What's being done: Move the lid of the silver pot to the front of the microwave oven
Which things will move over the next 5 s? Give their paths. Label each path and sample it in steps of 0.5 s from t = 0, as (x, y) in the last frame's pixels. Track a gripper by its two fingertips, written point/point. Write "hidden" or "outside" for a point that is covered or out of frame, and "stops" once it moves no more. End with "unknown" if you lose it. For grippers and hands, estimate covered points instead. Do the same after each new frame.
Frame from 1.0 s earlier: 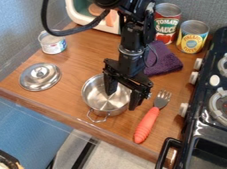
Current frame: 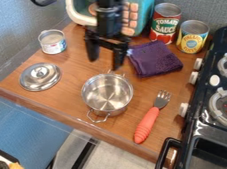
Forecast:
silver pot lid: (40, 77) (39, 77) (31, 78) (32, 84) (32, 84) (32, 84) (30, 82) (35, 77) (66, 60) (88, 47) (96, 51)
black robot gripper: (93, 61)/(116, 69) (54, 69)/(73, 73) (33, 70)/(49, 73) (33, 73)/(49, 78) (23, 70)/(43, 78) (15, 73)/(36, 82) (16, 75)/(33, 82) (26, 74)/(37, 78) (58, 57)/(67, 61) (81, 43)/(88, 46) (90, 48)/(98, 51)

